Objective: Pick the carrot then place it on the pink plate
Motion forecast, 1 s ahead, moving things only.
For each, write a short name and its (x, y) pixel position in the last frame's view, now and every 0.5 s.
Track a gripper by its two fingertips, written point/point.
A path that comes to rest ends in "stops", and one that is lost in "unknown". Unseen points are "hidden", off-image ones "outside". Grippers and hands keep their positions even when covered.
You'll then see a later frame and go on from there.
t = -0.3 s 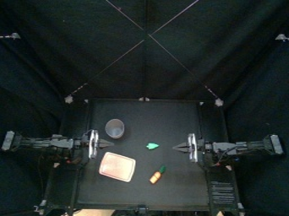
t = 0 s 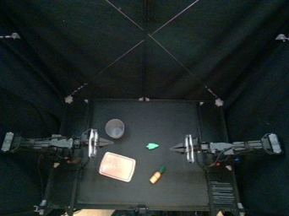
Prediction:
right gripper: (169, 148)/(169, 149) (164, 175)/(165, 177) (156, 171)/(158, 185)

